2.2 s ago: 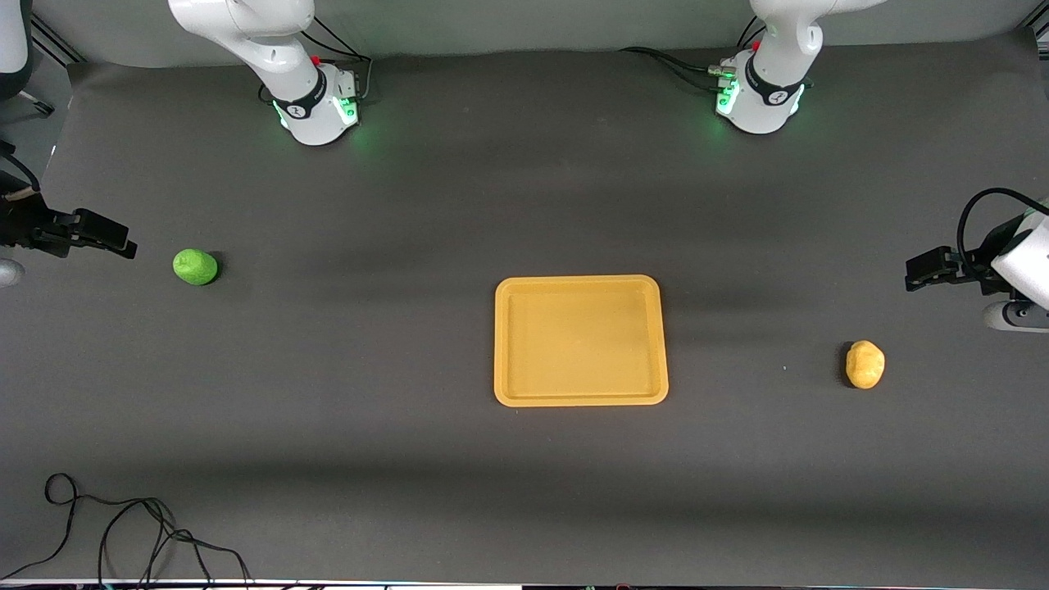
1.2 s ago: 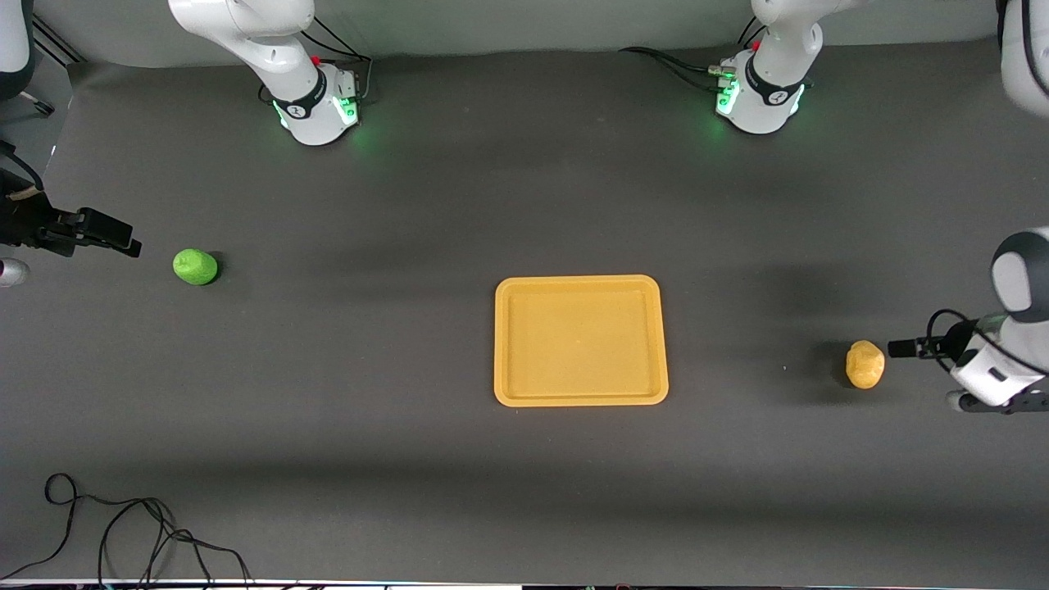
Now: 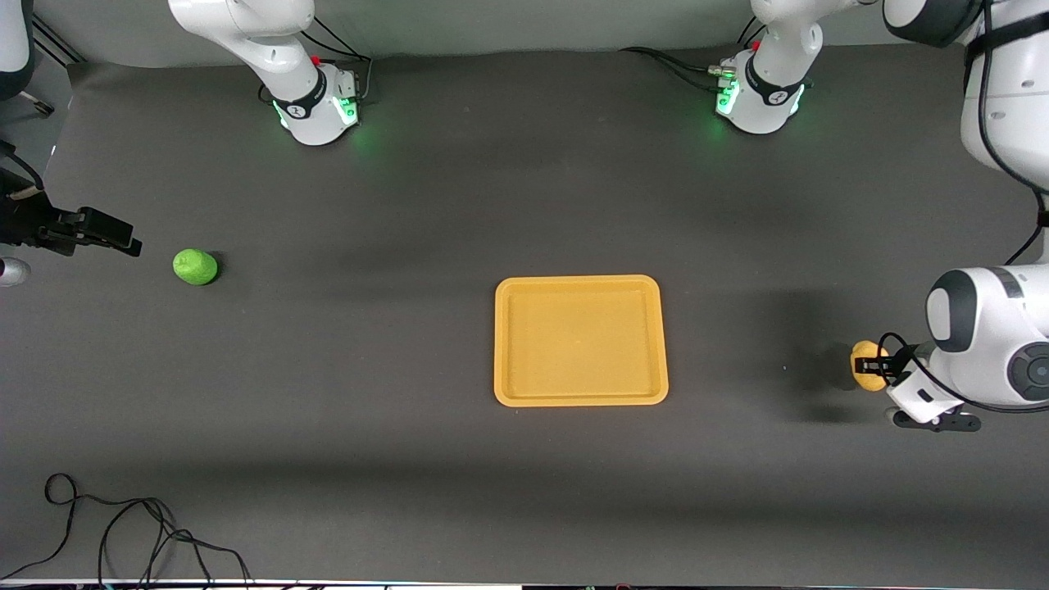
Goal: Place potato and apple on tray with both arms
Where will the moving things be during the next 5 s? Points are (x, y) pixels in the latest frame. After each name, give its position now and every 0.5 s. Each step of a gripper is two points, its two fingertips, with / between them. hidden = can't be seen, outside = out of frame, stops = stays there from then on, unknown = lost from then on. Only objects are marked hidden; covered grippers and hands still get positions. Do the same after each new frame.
yellow potato: (869, 365) (772, 353) (675, 340) (638, 337) stops
green apple: (195, 265) (195, 265) (195, 265) (195, 265) (195, 265) (195, 265) (195, 265) (195, 265) (186, 270) (127, 289) (206, 307)
robot's left gripper: (862, 365)/(889, 366) (784, 369)/(811, 362) (662, 341)/(688, 335) (630, 336)/(655, 331) (630, 339)/(661, 333) (630, 349)/(677, 338) (767, 334)/(824, 315) (923, 305)/(994, 297) (901, 269)/(971, 270) (899, 265)/(966, 268) (912, 270)/(979, 275)
robot's right gripper: (76, 249)/(136, 250) (76, 248)/(136, 249) (72, 259)/(132, 257) (14, 219)/(70, 215) (26, 182)/(79, 178) (78, 210)/(125, 207) (135, 240)/(177, 239) (167, 256)/(205, 256) (175, 263)/(207, 262) (125, 286)/(157, 282) (40, 292)/(86, 281)

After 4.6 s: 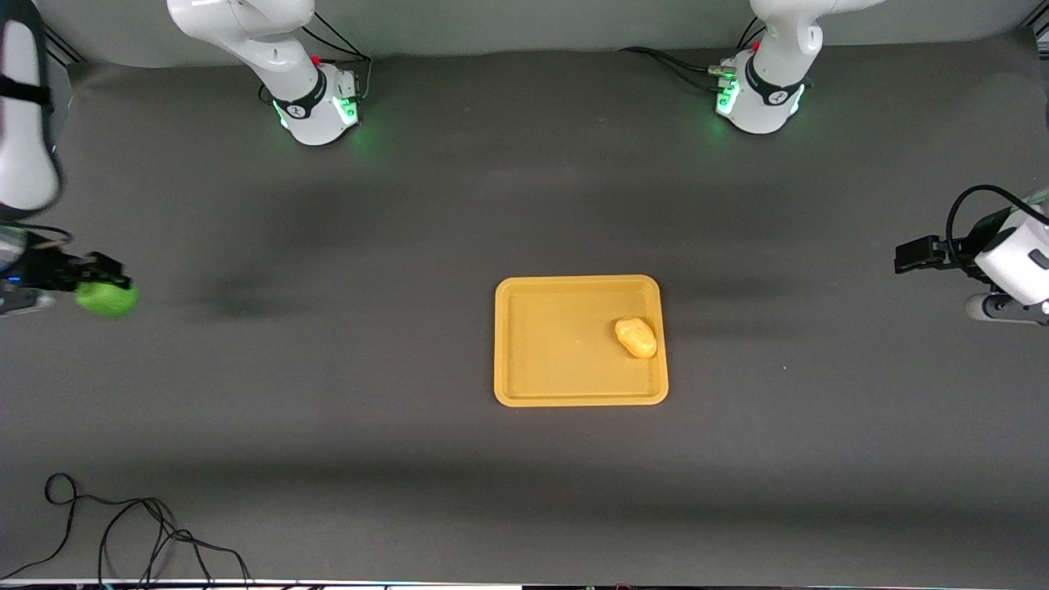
green apple: (107, 295) (244, 312) (382, 328) (528, 320) (566, 327) (567, 337) stops
robot's left gripper: (900, 267)/(967, 270) (914, 272)/(982, 278) (910, 282)/(978, 287) (910, 279)/(978, 285) (905, 282)/(972, 288) (903, 283)/(968, 289) (901, 283)/(966, 289) (901, 283)/(966, 289) (901, 284)/(966, 290) (901, 286)/(966, 289) (915, 302)/(984, 303)
robot's right gripper: (92, 290)/(127, 284) (73, 301)/(120, 290) (306, 332)/(351, 329) (524, 306)/(562, 308) (552, 319)/(586, 320) (548, 334)/(580, 334) (546, 333)/(584, 334) (532, 296)/(584, 297) (383, 286)/(444, 290) (223, 276)/(283, 281) (116, 259)/(174, 260)

